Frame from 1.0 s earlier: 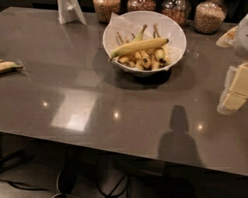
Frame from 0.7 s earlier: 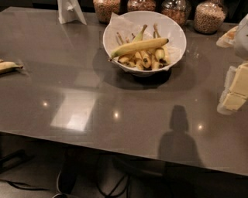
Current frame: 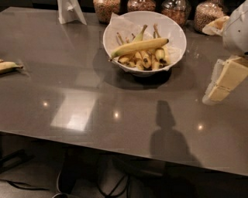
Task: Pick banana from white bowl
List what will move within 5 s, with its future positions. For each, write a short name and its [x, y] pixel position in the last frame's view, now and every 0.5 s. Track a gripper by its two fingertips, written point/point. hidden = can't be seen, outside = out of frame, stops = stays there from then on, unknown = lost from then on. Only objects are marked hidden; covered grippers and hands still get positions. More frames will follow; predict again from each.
robot gripper: [207, 102]/[204, 31] [183, 85]/[179, 11] [173, 77]/[167, 2] [168, 71]/[161, 3] [159, 61]/[153, 9] [149, 50]/[147, 25] [146, 51]/[144, 26] [143, 54]/[141, 26] [140, 55]/[139, 29] [137, 56]/[138, 33] [137, 56]/[138, 34]

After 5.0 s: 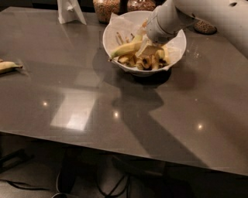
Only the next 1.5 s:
robot gripper: [137, 56]/[138, 34] [138, 55]/[139, 38] [139, 55]/[141, 40] [139, 55]/[141, 41]

